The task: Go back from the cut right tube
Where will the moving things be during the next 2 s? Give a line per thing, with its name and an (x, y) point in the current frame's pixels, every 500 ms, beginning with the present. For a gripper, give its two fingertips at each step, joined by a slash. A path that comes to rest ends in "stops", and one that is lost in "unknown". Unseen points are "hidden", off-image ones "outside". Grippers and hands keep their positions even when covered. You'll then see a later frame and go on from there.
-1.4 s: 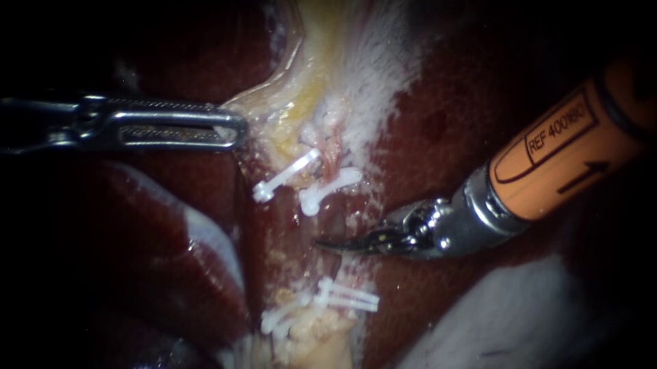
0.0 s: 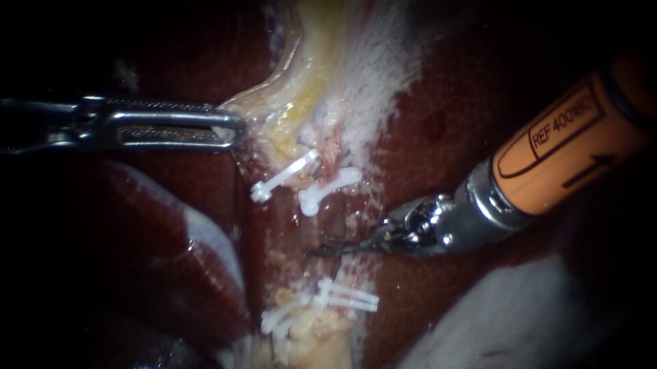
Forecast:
gallbladder with clipped tube ends: (299, 90) (297, 89) (295, 88) (300, 92) (310, 97)
left gripper (forceps): (242, 121)/(244, 137) (238, 119)/(240, 137) (235, 117)/(237, 135) (243, 128)/(246, 144) (274, 152)/(276, 168)
right gripper (curved scissors): (307, 252)/(309, 254) (362, 232)/(365, 264) (395, 207)/(402, 259) (401, 195)/(411, 250) (401, 195)/(413, 251)

